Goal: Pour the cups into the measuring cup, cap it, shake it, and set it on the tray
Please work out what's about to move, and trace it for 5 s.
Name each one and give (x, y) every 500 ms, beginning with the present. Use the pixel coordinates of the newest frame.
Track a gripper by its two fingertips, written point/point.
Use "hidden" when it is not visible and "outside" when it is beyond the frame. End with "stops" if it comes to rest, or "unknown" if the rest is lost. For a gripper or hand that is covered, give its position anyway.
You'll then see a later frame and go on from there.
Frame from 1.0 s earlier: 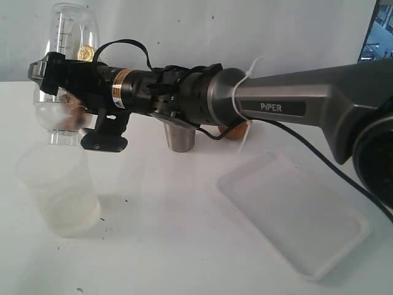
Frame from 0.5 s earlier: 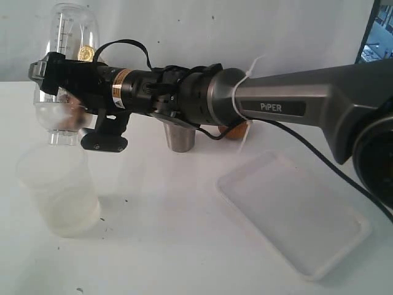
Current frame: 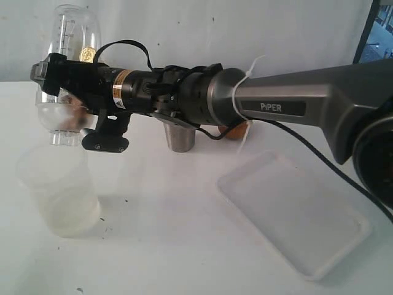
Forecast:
clear plastic measuring shaker: (69, 74) (67, 67) (89, 17) (120, 1) (210, 10) (270, 92) (280, 123) (280, 137) (281, 150) (277, 151) (276, 152)
black robot gripper: (33, 73)/(52, 76) (30, 56)/(52, 64) (63, 13)/(82, 12) outside (193, 4)/(233, 0) (233, 91)/(274, 80) (245, 124)/(287, 111) (248, 137)/(290, 125) (250, 151)/(294, 139) (244, 154)/(290, 141) (241, 152)/(295, 136)

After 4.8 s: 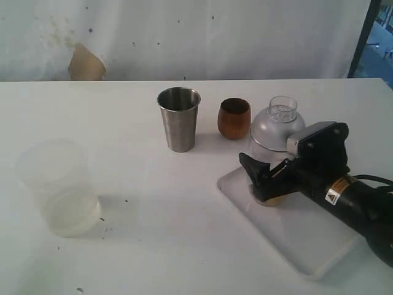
black robot gripper: (241, 155)/(289, 142) (241, 146)/(304, 127) (249, 118)/(314, 97) (258, 91)/(324, 67) (292, 39)/(361, 24) outside outside outside outside outside outside

